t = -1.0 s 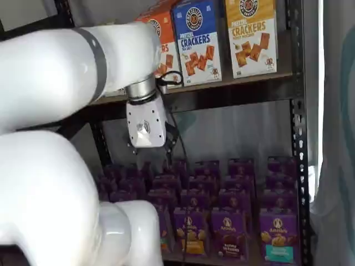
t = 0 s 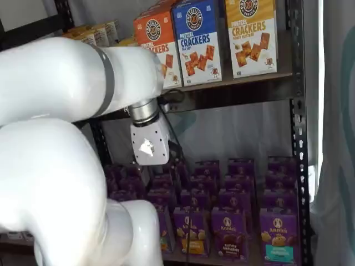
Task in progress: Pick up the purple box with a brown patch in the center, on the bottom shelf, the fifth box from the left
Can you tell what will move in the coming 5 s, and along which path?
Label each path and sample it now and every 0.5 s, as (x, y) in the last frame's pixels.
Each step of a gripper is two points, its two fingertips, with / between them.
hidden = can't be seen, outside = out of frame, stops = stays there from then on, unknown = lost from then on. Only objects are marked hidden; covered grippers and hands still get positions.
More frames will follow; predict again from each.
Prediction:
gripper: (148, 181)/(174, 179) (155, 196)/(181, 195) (162, 207)/(186, 208) (168, 216)/(191, 217) (177, 228)/(200, 228) (185, 237)/(207, 238) (188, 237)/(209, 238) (192, 233)/(213, 234) (199, 230)/(219, 231) (203, 229)/(224, 230) (206, 227)/(227, 227)

